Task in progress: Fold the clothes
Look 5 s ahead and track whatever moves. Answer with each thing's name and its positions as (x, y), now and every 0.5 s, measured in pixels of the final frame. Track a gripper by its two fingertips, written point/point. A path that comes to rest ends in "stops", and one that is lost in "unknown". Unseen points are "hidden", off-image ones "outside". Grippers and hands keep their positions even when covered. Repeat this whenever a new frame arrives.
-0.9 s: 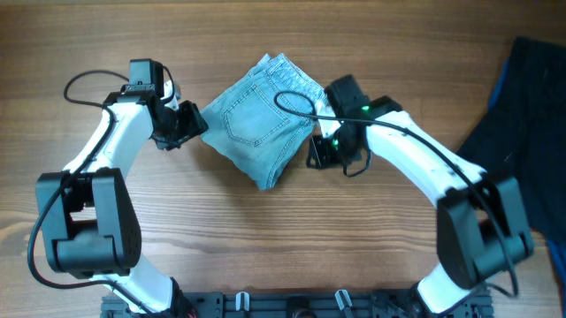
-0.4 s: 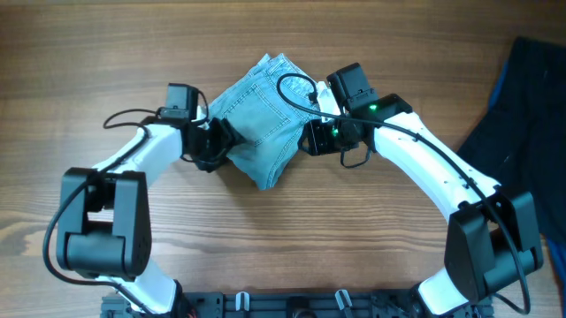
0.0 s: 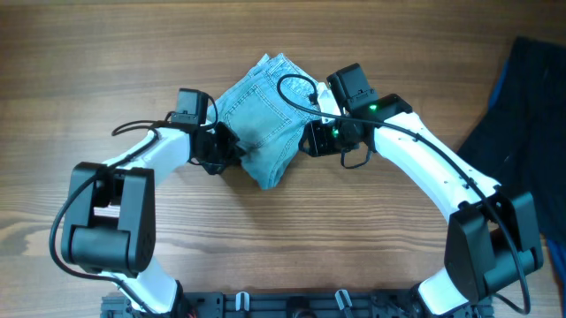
folded light blue denim shorts: (265, 118) (160, 123) (150, 98) (144, 85) stops
robot's left gripper: (242, 154)/(242, 153) (119, 166)/(119, 166) (157, 141)/(157, 141) (150, 139)/(147, 115) (152, 154)/(163, 142) (184, 124)/(234, 132) stops
robot's right gripper: (301, 147)/(315, 145) (301, 148)/(316, 147) (300, 147)/(315, 145) (299, 149)/(318, 147) (299, 145)/(316, 143) (349, 98)/(394, 83) (353, 122)/(397, 111) (405, 130)/(466, 115) (393, 170)/(444, 157) (384, 171)/(427, 164) (384, 171)/(426, 164)

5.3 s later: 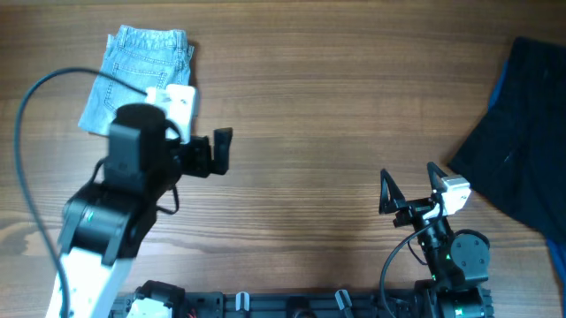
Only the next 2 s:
robot's left gripper: (179, 122)/(230, 131) (123, 152)/(178, 154) (144, 166)/(191, 167) (153, 168)/(199, 171) (153, 168)/(199, 171)

